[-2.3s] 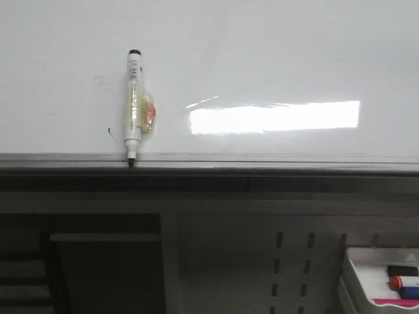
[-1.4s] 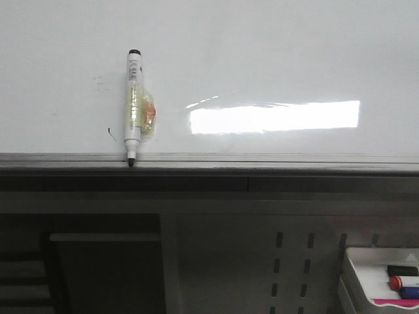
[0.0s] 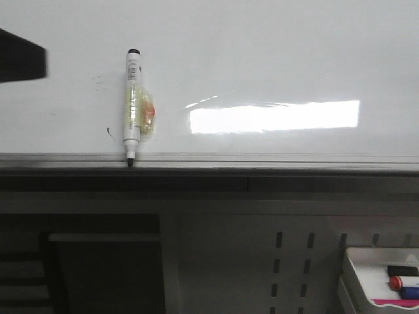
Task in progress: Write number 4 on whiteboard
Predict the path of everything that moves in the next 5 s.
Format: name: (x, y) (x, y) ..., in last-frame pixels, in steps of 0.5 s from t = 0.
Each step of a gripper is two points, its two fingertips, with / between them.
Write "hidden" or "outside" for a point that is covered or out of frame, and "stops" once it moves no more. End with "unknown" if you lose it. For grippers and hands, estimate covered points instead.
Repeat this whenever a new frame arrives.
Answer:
white marker with taped red magnet: (135, 107) (135, 107) (135, 107) (139, 103) (189, 67) (238, 31) (224, 14) (193, 4) (195, 23) (203, 25) (198, 41)
left gripper: (45, 64)/(20, 49) (114, 97)/(83, 67) (156, 134)/(128, 101) (151, 132)/(118, 111) (190, 101)/(163, 75) (228, 69)/(208, 39) (188, 63)/(151, 26) (107, 51)/(61, 19) (59, 29)/(25, 10) (44, 14)/(20, 3) (44, 15)/(20, 3)
right gripper: outside outside outside outside outside (244, 2)/(287, 8) outside outside outside (200, 26)/(221, 27) outside

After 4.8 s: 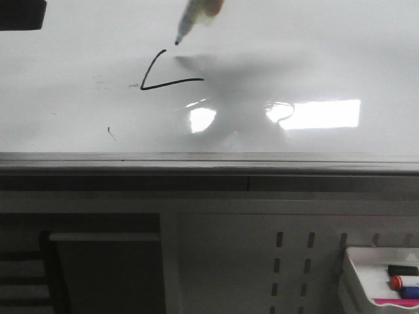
white marker with taped red magnet: (198, 8) (186, 66) (135, 41) (123, 51) (63, 65) (77, 79) stops
left gripper: (44, 14)/(20, 3) (66, 30)/(38, 12) (149, 87)/(113, 47) (130, 85)/(107, 56) (76, 94)/(66, 52) (92, 103)/(98, 46) (98, 98)/(96, 42) outside outside outside outside
right gripper: outside (178, 52)/(202, 51) (127, 15)/(156, 15) (127, 25)/(159, 24) outside outside outside outside outside outside outside

